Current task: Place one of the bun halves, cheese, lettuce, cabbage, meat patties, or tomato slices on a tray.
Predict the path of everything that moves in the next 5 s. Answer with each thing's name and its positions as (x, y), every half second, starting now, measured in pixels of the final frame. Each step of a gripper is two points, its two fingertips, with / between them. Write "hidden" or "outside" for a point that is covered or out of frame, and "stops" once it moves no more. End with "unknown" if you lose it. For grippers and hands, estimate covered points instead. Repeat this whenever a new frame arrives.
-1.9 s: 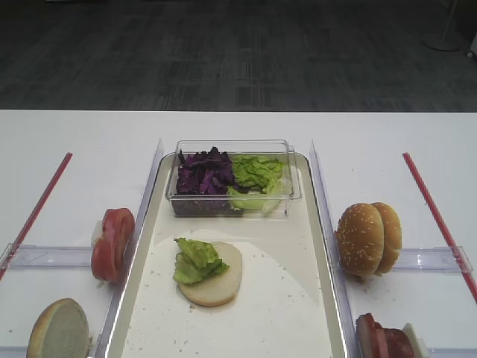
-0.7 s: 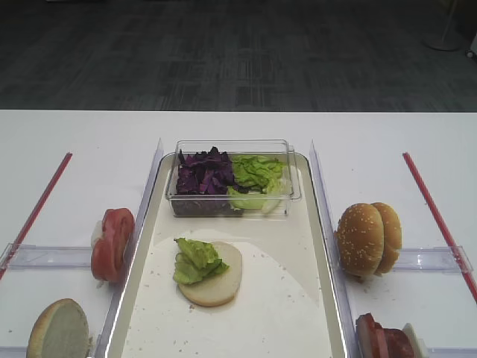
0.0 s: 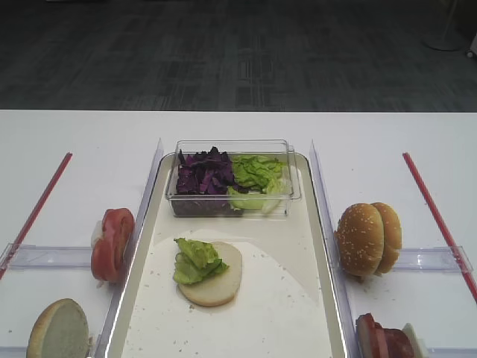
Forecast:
robot's left gripper: outside outside outside outside outside outside (14, 201)/(71, 201) (84, 223)/(139, 224) (91, 230)/(144, 230) (107, 233)/(158, 228) (117, 242)/(165, 237)

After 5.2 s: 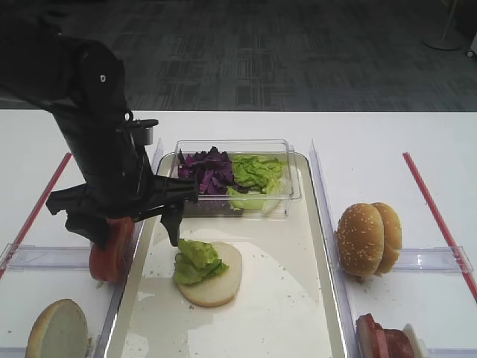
red tomato slice: (107, 244) (107, 244) (109, 244) (110, 244) (110, 244) (110, 242) (110, 235) (109, 223) (104, 215) (94, 216) (79, 215)
robot's left gripper: (119, 245)/(165, 240) (120, 245)/(160, 242) (121, 243)/(144, 242) (117, 244)/(127, 244) (118, 245)/(123, 245) (118, 245)/(123, 245) (115, 237)/(119, 237) (107, 224)/(112, 224) (97, 221)/(102, 221) (90, 211)/(95, 211) (75, 221)/(80, 221)

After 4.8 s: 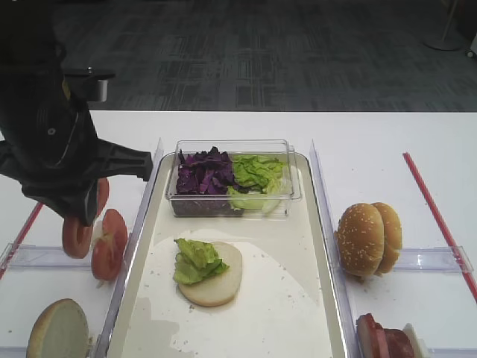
red tomato slice: (85, 216) (70, 214) (62, 208) (101, 195) (172, 150) (221, 113) (221, 151) (209, 218) (208, 235) (208, 247) (209, 255)
robot's left gripper: (79, 217)/(84, 217) (65, 217)/(71, 217) (37, 207)/(42, 207) (102, 197)/(106, 196) (182, 161)/(186, 158) (220, 119)/(223, 116) (219, 162)/(222, 160) (209, 223)/(211, 221) (208, 243)/(211, 240) (208, 254)/(211, 252) (208, 256)/(211, 254)

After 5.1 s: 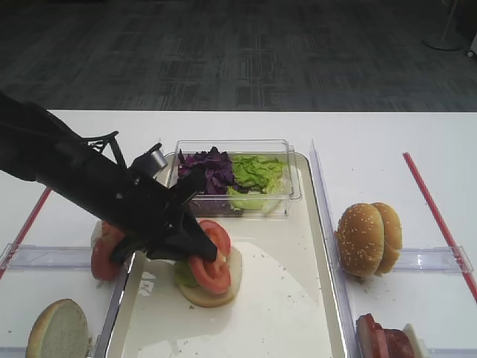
red tomato slice: (209, 257) (218, 264) (214, 262) (208, 259) (207, 259) (207, 257) (205, 257) (201, 263) stops
green lettuce leaf: (198, 264) (197, 266) (194, 265) (190, 264) (189, 264) (187, 263) (185, 262) (181, 261) stops
robot's left gripper: (212, 263)/(215, 260) (218, 269)/(221, 267) (212, 264)/(216, 260) (206, 263)/(216, 255) (206, 265)/(217, 255) (198, 257)/(210, 248) (187, 251)/(198, 240) (180, 245)/(190, 234) (174, 237)/(184, 227) (175, 211)/(185, 201) (175, 153)/(185, 141)

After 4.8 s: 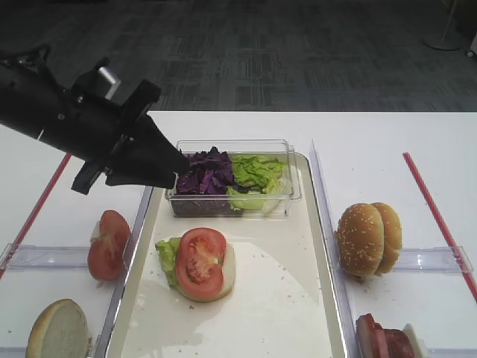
robot's left gripper: (176, 178)/(186, 167) (174, 123)/(185, 110) (156, 123)/(168, 112) (50, 164)/(80, 161) outside/(17, 156) outside/(1, 154) outside outside outside outside outside

